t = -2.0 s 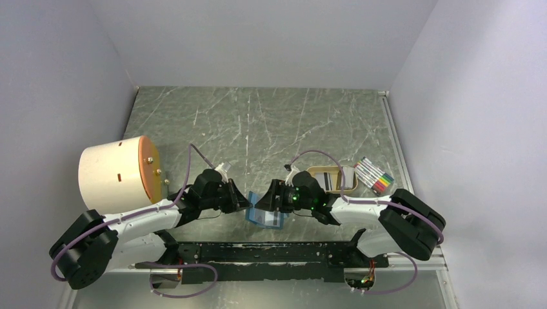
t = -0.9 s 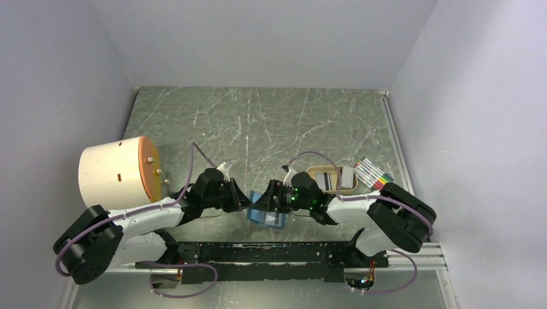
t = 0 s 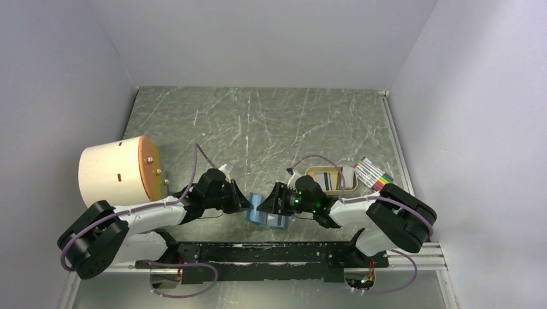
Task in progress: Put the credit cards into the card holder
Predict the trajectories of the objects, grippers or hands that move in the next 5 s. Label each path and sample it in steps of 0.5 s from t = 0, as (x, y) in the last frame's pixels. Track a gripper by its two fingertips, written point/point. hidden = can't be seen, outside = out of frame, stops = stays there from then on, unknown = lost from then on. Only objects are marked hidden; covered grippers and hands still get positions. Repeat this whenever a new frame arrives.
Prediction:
silver credit card: (264, 211) (268, 211) (263, 210) (263, 211) (266, 211) (265, 211) (267, 211) (270, 212) (273, 213) (276, 214) (277, 215)
robot's right gripper: (257, 208)/(266, 210) (262, 209)/(272, 210) (270, 207)/(281, 209) (258, 205)/(270, 209) (253, 205)/(264, 209) (257, 206)/(267, 209) (256, 207)/(266, 210) (258, 208)/(266, 210) (262, 208)/(271, 210) (274, 209)/(285, 211) (290, 179)/(308, 182)

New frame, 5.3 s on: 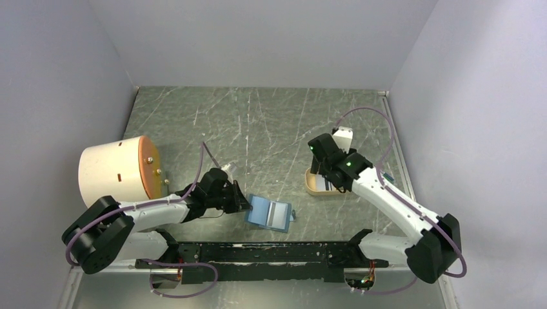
robot's right gripper: (320, 166)/(341, 171) (335, 173)/(355, 174) (337, 174)/(356, 173) (340, 176)/(358, 175) (342, 175)/(358, 174) (342, 174)/(355, 173) (338, 175)/(355, 174) (341, 178)/(355, 177) (342, 176)/(353, 176) (342, 176)/(347, 175) (338, 175)/(349, 175)

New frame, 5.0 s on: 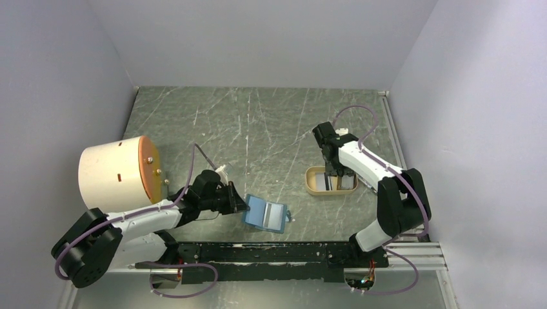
black credit card: (339, 182) (341, 181) (342, 181) (344, 181) (345, 180) (342, 178) (323, 165) (298, 179) (274, 199) (275, 207) (275, 207)
robot's right gripper: (338, 175)/(350, 175) (343, 176)/(350, 175) (345, 174)/(348, 173) (344, 173)/(345, 173) (345, 172)/(346, 172) (340, 172)/(340, 172) (326, 161)/(326, 161) (296, 175)/(297, 175) (279, 196)/(279, 196) (279, 204)/(279, 204) (275, 206)/(275, 206)

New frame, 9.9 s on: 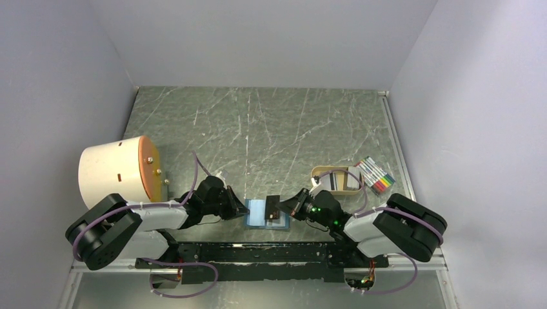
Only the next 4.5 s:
black credit card: (273, 207) (271, 210) (270, 212) (268, 214) (264, 215) (261, 216) (257, 216) stops
robot's right gripper: (277, 205)/(277, 205) (275, 207)/(275, 207) (275, 211)/(275, 212) (271, 212)/(272, 212) (267, 205)/(273, 208) (261, 213)/(268, 215) (253, 213)/(260, 215) (257, 213)/(265, 214) (252, 213)/(262, 215) (251, 214)/(261, 215)

